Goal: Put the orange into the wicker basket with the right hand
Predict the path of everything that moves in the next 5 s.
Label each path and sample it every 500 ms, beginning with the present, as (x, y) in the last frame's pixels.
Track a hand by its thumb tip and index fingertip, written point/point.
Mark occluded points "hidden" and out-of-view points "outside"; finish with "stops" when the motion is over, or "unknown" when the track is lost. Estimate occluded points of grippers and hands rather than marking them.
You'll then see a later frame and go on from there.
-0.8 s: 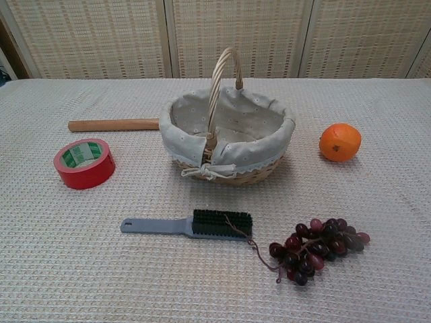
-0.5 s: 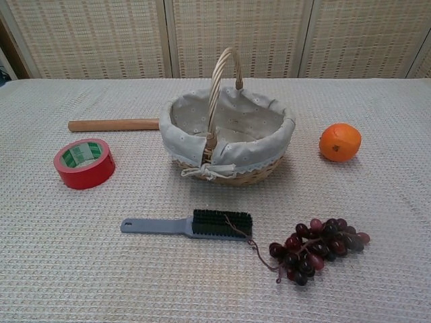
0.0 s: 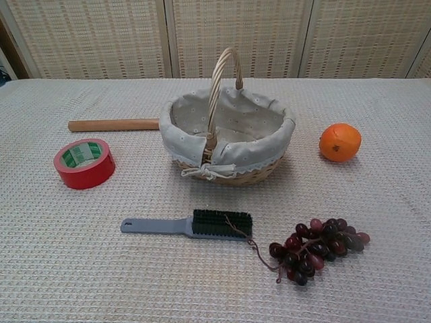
orange: (340, 142) (340, 142) (340, 142) (339, 144) (334, 134) (308, 110) (273, 92) (265, 85) (248, 85) (234, 99) (212, 130)
wicker basket with cloth lining: (227, 131) (227, 131) (227, 131) (227, 131) (227, 131) (216, 131) (196, 130) (189, 129) stops
right robot hand: outside outside (357, 171)/(344, 113) (341, 169)/(332, 118) (324, 154)/(318, 113) (296, 130)/(291, 94) (260, 114)/(256, 76) (251, 106)/(249, 68) (233, 106)/(232, 68) (221, 120)/(220, 82) (223, 113)/(224, 56)

